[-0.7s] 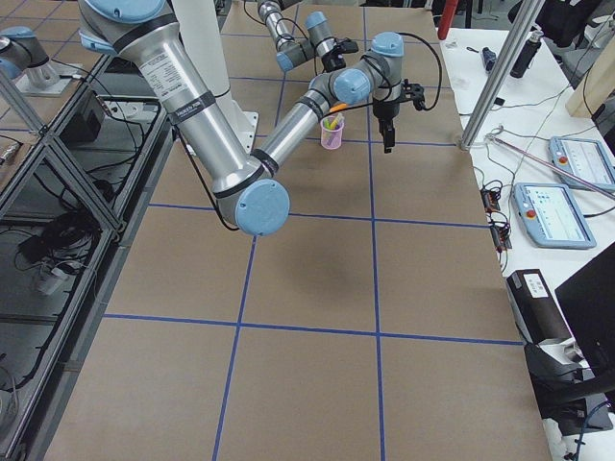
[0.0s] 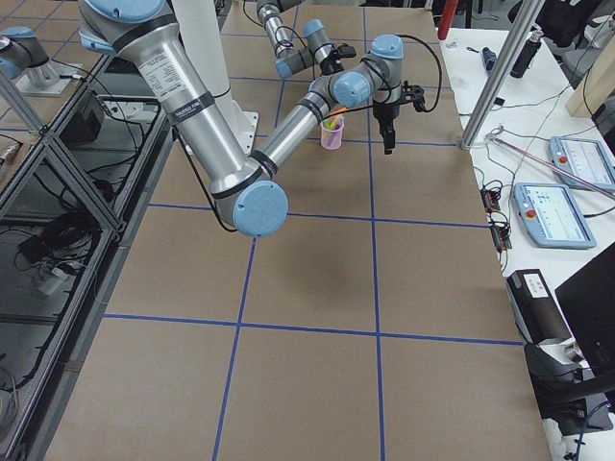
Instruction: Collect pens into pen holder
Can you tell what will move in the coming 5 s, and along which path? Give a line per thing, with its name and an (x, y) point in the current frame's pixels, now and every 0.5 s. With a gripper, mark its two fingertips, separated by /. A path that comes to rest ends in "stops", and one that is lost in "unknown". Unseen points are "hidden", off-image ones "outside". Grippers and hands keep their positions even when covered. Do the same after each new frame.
orange pen: (335, 120) (334, 125) (332, 130) stops
robot's left gripper: (352, 108)/(349, 109) (352, 109)/(342, 111) (357, 102)/(342, 106) (363, 74)/(350, 82) (368, 35)/(355, 46) outside/(358, 2) outside outside outside stops
robot's right gripper: (383, 135)/(388, 153) (383, 136)/(388, 154) (383, 137)/(389, 156) (394, 154)/(403, 174) (393, 204)/(405, 228) (372, 261)/(383, 291) (349, 288)/(355, 321) stops

